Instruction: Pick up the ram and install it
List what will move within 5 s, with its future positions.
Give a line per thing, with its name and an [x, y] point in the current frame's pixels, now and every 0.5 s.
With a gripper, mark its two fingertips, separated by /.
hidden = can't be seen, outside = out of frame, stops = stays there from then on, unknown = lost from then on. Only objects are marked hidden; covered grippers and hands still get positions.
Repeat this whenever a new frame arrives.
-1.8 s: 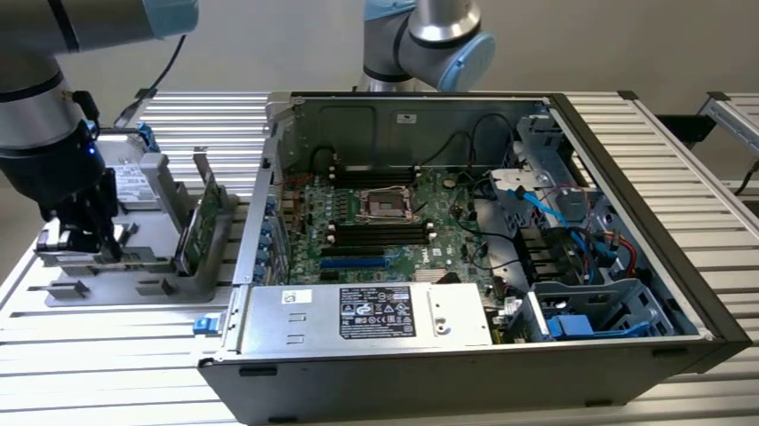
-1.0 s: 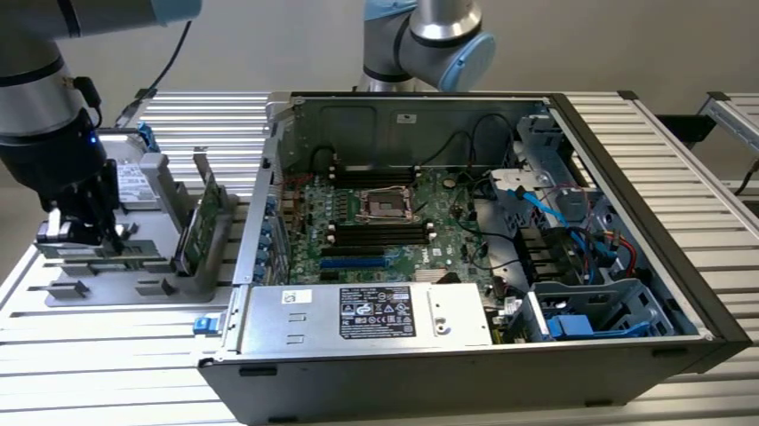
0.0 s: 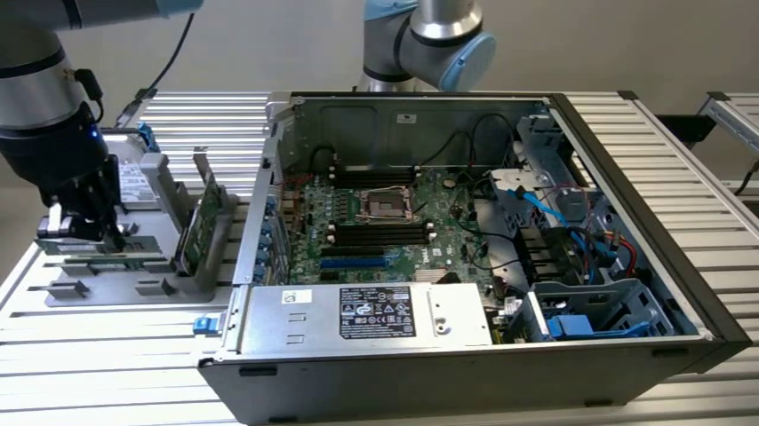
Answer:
green RAM stick: [97, 245] [97, 243] [99, 239] [106, 232] [119, 224] [131, 212] [143, 200] [153, 187] [165, 174] [178, 165] [199, 159]
gripper: [112, 246]/[111, 248] [112, 243]/[111, 246] [113, 240]/[112, 242] [118, 234]/[117, 237] [134, 226]/[133, 229] [145, 215]/[144, 217] [157, 202]/[156, 204] [169, 188]/[168, 191] [181, 175]/[181, 177] [198, 165]/[197, 167] [218, 159]/[217, 162]

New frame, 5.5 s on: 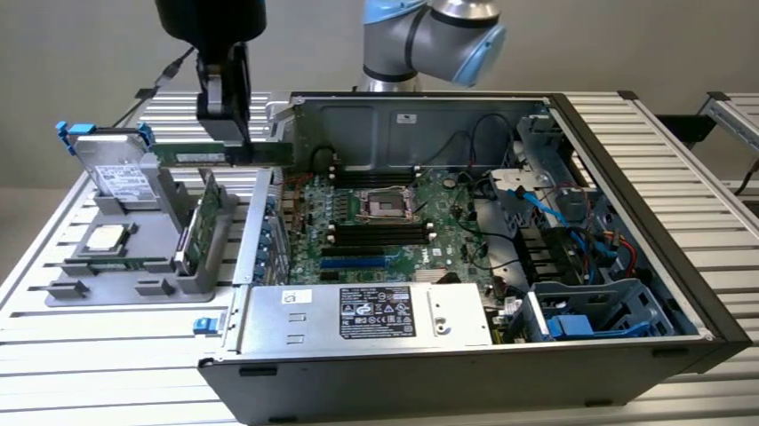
green RAM stick: [221, 155] [245, 153] [268, 151] [292, 151] [315, 152] [336, 155] [358, 157] [376, 159] [381, 158] [386, 158] [391, 158]
gripper: [239, 155]/[238, 158] [260, 153]/[260, 156] [283, 153]/[283, 155] [306, 152]/[306, 155] [329, 152]/[329, 154] [351, 154]/[352, 156] [373, 158]/[374, 161] [394, 160]/[395, 162] [408, 159]/[409, 161] stops

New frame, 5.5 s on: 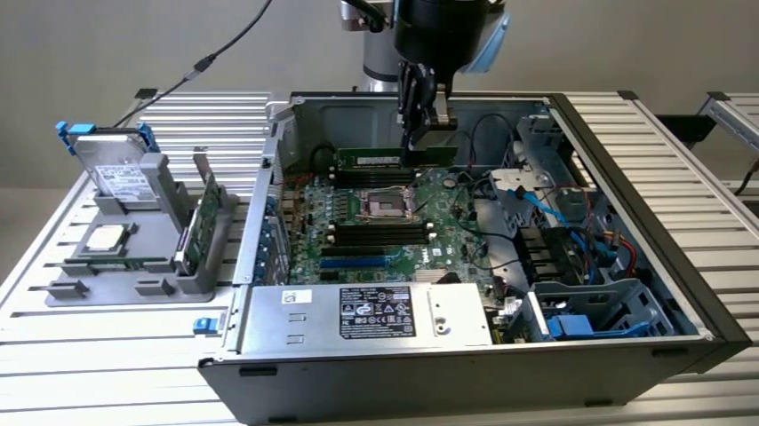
green RAM stick: [396, 157] [396, 160] [395, 163] [395, 166] [394, 171] [393, 175] [392, 179] [386, 188] [381, 196] [381, 200] [380, 205]
gripper: [408, 158]/[409, 160] [408, 159]/[409, 161] [407, 163]/[408, 165] [406, 167]/[407, 169] [405, 171]/[406, 174] [404, 175]/[404, 177] [403, 179]/[403, 181] [398, 182]/[398, 184] [390, 196]/[391, 198] [390, 201]/[390, 203] [390, 206]/[390, 208]

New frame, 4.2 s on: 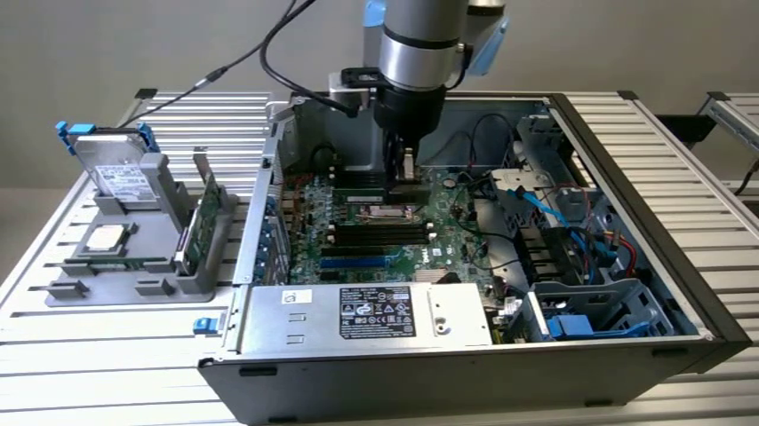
green RAM stick: [381, 198] [381, 202] [380, 207] [379, 212] [379, 215] [380, 217] stops
gripper: [390, 198]/[391, 200] [390, 203]/[390, 205] [389, 208]/[390, 209] [389, 212]/[390, 214] [389, 215]/[390, 217] stops

